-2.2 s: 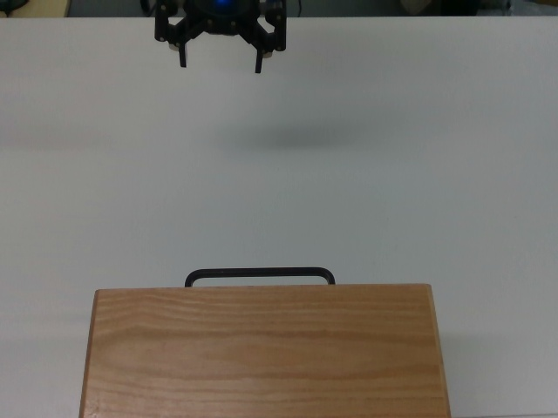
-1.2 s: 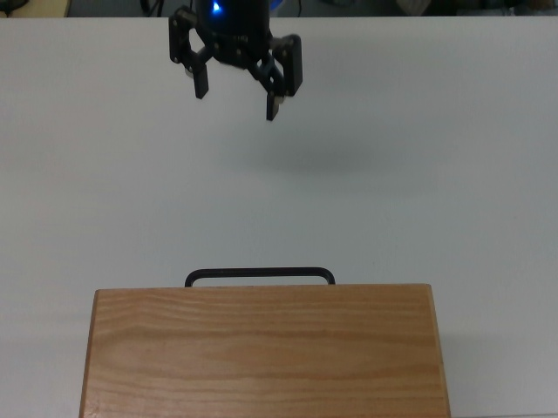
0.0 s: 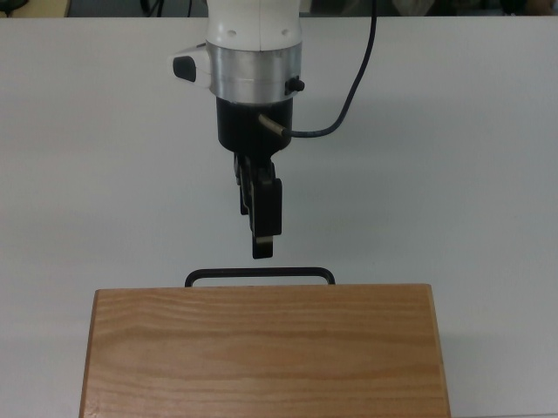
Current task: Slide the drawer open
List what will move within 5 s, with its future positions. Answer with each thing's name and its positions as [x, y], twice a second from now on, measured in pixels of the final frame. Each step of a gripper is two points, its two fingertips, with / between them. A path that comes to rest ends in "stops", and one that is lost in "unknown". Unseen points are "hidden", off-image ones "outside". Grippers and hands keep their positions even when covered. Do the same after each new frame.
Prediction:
wooden drawer with black handle: [265, 406] [265, 406] [265, 404] [267, 386] [272, 341] [272, 285] [269, 243] [265, 211] [261, 195] stops
gripper: [250, 215]/[261, 255] [258, 257]/[271, 292] [259, 285]/[263, 294] [262, 277]/[263, 282] [271, 231]/[273, 235] [270, 181]/[273, 184] [262, 146]/[264, 150] [259, 115]/[261, 118] [253, 104]/[255, 107] [238, 76]/[246, 93] [229, 55]/[259, 86]

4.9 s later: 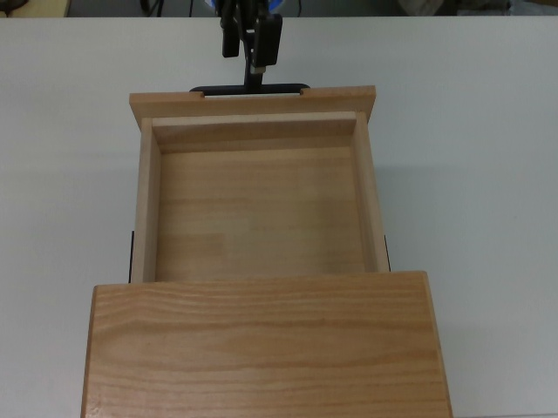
gripper: [232, 59]/[253, 88] [227, 35]/[283, 56] [202, 5]/[268, 6] outside [189, 1]/outside outside outside outside stops

